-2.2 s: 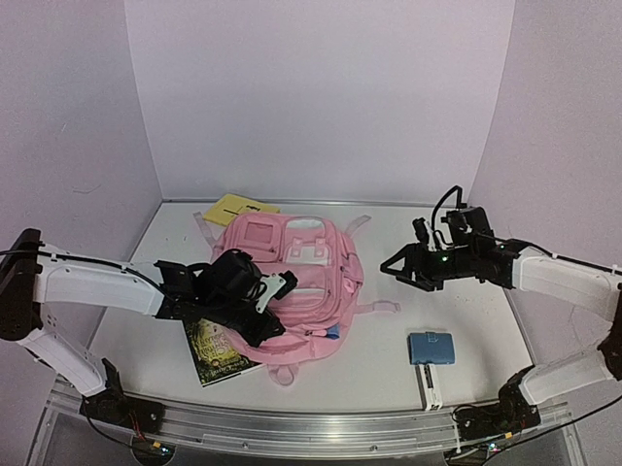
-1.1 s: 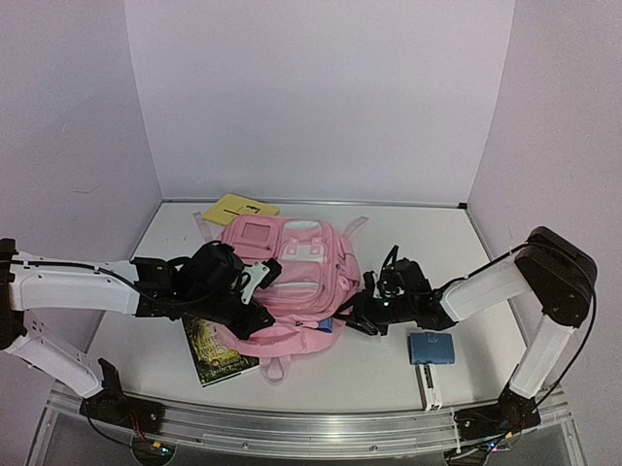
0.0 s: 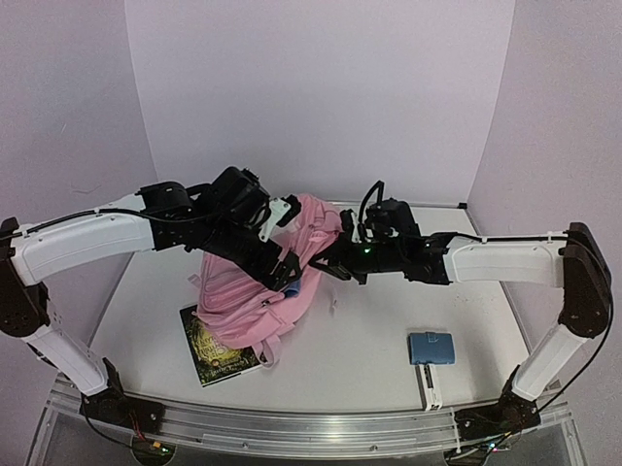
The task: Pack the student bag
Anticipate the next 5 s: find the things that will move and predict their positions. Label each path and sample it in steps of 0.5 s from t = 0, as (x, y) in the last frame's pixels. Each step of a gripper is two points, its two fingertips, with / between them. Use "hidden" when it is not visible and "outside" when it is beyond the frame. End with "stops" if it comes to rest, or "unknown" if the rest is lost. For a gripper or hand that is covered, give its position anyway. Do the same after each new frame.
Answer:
pink backpack: (266, 272) (266, 272) (271, 275) (276, 280) (280, 284) (278, 284) (279, 283) (276, 279) (274, 276) (277, 271) (284, 268)
small bright blue item: (291, 287) hidden hidden hidden (301, 337) hidden hidden hidden hidden hidden hidden
robot's left gripper: (265, 253)/(299, 278) (267, 268)/(299, 295) (263, 270)/(291, 292) (271, 268)/(287, 278) (252, 284)/(284, 296) (191, 305)/(227, 294) (195, 323)/(219, 309) (212, 314)/(213, 314) (209, 310)/(210, 310) (213, 305)/(214, 304) (223, 295)/(224, 295)
robot's right gripper: (312, 262)/(312, 262) (313, 263)/(313, 263) (316, 269)/(316, 269) (324, 285)/(325, 285) (323, 286)/(340, 288) (291, 347)/(304, 343) (286, 340)/(299, 335) (280, 333)/(294, 326) (269, 331)/(284, 320) (265, 336)/(271, 331) (275, 328)/(285, 325)

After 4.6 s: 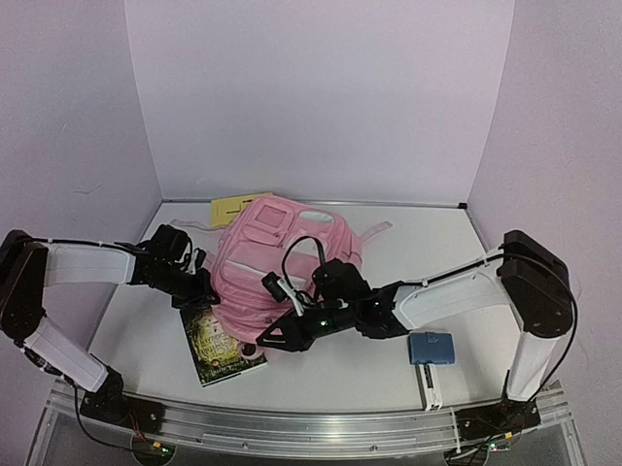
pink backpack: (280, 270) (285, 268) (288, 267) (289, 266) (291, 264) (294, 263) (294, 263) (294, 263) (294, 263) (292, 264) (288, 263)
robot's left gripper: (218, 301)/(219, 301) (223, 295)/(224, 295) (224, 295)/(225, 295) (225, 292)/(226, 292) (227, 292)/(228, 292) (230, 290)/(231, 290) (230, 290)/(231, 290) (230, 290)/(231, 289) (228, 289)/(229, 288) (219, 279)/(220, 279) (216, 277)/(217, 277)
robot's right gripper: (259, 341)/(264, 336) (283, 327)/(295, 324) (282, 323)/(296, 322) (273, 321)/(287, 319) (276, 322)/(283, 320) (261, 332)/(270, 329) (264, 315)/(274, 314) (266, 316)/(267, 316) (288, 314)/(288, 314) (326, 316)/(326, 316) (359, 294)/(359, 294)

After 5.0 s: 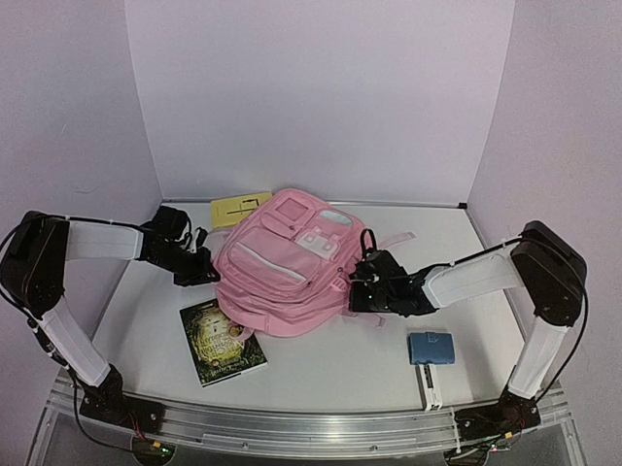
pink backpack: (288, 263) (287, 263) (286, 263) (285, 263) (284, 263) (283, 267) (281, 272) (301, 276) (319, 280) (327, 282) (327, 282)
robot's left gripper: (216, 278)/(217, 277) (212, 278)/(216, 277) (199, 283)/(214, 275) (205, 282)/(213, 277) (211, 280)/(211, 280) (211, 280)/(211, 279) (211, 278)/(211, 278) (229, 287)/(229, 287) (260, 301)/(260, 301) (253, 294)/(268, 290) (265, 297)/(280, 297)
robot's right gripper: (357, 296)/(357, 296) (356, 289)/(366, 288) (334, 267)/(356, 263) (336, 271)/(350, 266) (339, 273)/(339, 273) (336, 277)/(336, 277) (300, 309)/(301, 309) (272, 305)/(272, 305) (273, 299)/(273, 299) (272, 301)/(278, 302) (293, 272)/(309, 277)

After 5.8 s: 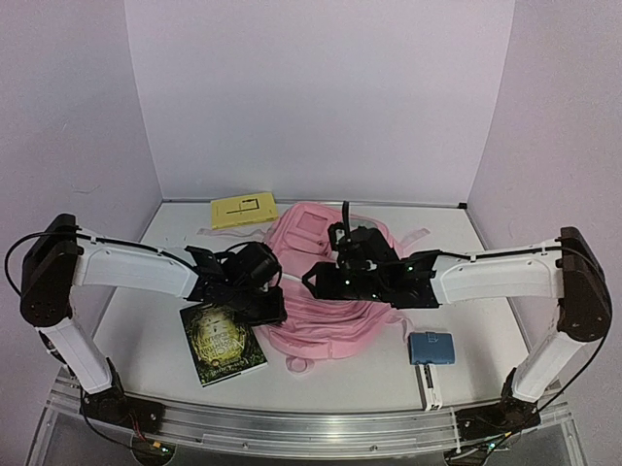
pink backpack: (328, 282) (328, 282) (328, 282) (328, 282) (327, 283) (331, 290) (341, 291) (349, 292) (351, 292) stops
robot's left gripper: (274, 319)/(285, 318) (279, 323)/(286, 321) (277, 323)/(279, 323) (269, 317)/(270, 317) (255, 296)/(256, 296) (258, 262)/(259, 262) (251, 242)/(266, 243) (185, 303)/(216, 289) (169, 339)/(194, 319) (182, 336)/(199, 319) (187, 335)/(201, 319)
robot's right gripper: (305, 280)/(323, 281) (305, 285)/(325, 281) (305, 297)/(326, 288) (293, 314)/(321, 292) (307, 296)/(308, 295) (320, 282)/(321, 281) (335, 277)/(337, 276) (285, 291)/(318, 279) (238, 327)/(265, 321) (229, 326)/(254, 326) (230, 323)/(256, 322)

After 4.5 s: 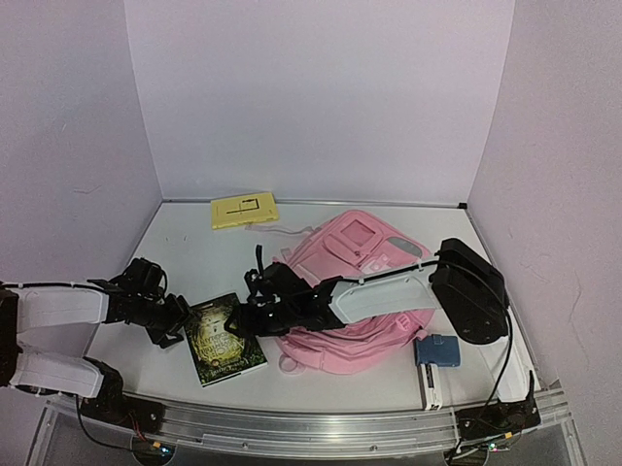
pink backpack: (352, 292) (354, 291) (357, 290) (362, 289) (373, 285) stops
dark green Alice in Wonderland book: (223, 338) (224, 337) (225, 336) (228, 336) (264, 338) (271, 337) (270, 334) (270, 331) (265, 326) (255, 310) (258, 279)
robot's left gripper: (182, 337)/(199, 319) (187, 335)/(201, 319) (190, 334)/(202, 321) (194, 335)/(202, 326) (233, 327)/(241, 321) (233, 327)/(244, 319) (243, 332)/(254, 325) (246, 324)/(257, 317) (255, 315)/(257, 314) (238, 300)/(239, 298) (238, 265)/(239, 264)
robot's right gripper: (230, 326)/(255, 326) (229, 323)/(254, 322) (234, 325)/(255, 324) (239, 324)/(255, 325) (238, 303)/(255, 305) (284, 338)/(306, 339) (286, 342)/(308, 343) (281, 341)/(302, 344) (280, 340)/(301, 344) (280, 303)/(310, 313) (279, 291)/(299, 303)

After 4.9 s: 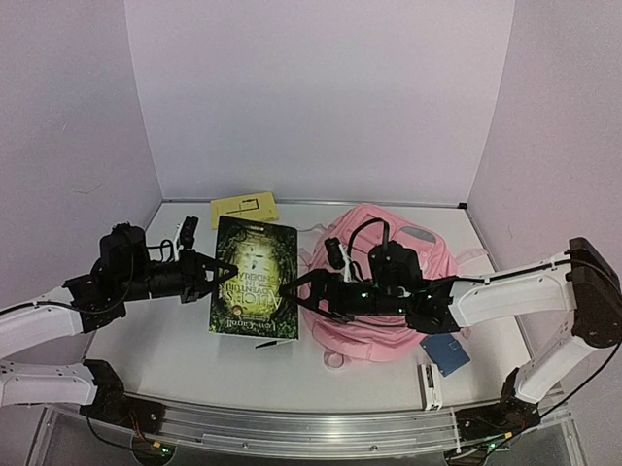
pink backpack: (377, 283) (377, 283) (377, 283) (377, 283) (377, 283) (377, 283) (377, 283) (377, 283) (377, 283) (375, 284) (340, 294)
dark green Alice in Wonderland book: (255, 279) (270, 281) (286, 283) (287, 293) (288, 304) (292, 273) (295, 247) (342, 234) (418, 217) (421, 223) (414, 232)
robot's left gripper: (235, 271)/(236, 270) (244, 264)/(246, 260) (210, 256)/(233, 243) (246, 270)/(256, 268) (255, 277)/(255, 277) (248, 231)/(248, 230) (247, 212)/(246, 211) (257, 235)/(268, 224) (299, 256)/(318, 251) (319, 260)/(320, 260) (271, 278)/(272, 278)
robot's right gripper: (282, 292)/(305, 304) (280, 295)/(284, 297) (301, 305)/(303, 305) (307, 336)/(308, 336) (310, 330)/(314, 328) (331, 273)/(343, 274) (337, 259)/(336, 263) (360, 238)/(363, 239) (426, 228)/(430, 229) (431, 232)/(435, 234) (423, 243)/(427, 244)

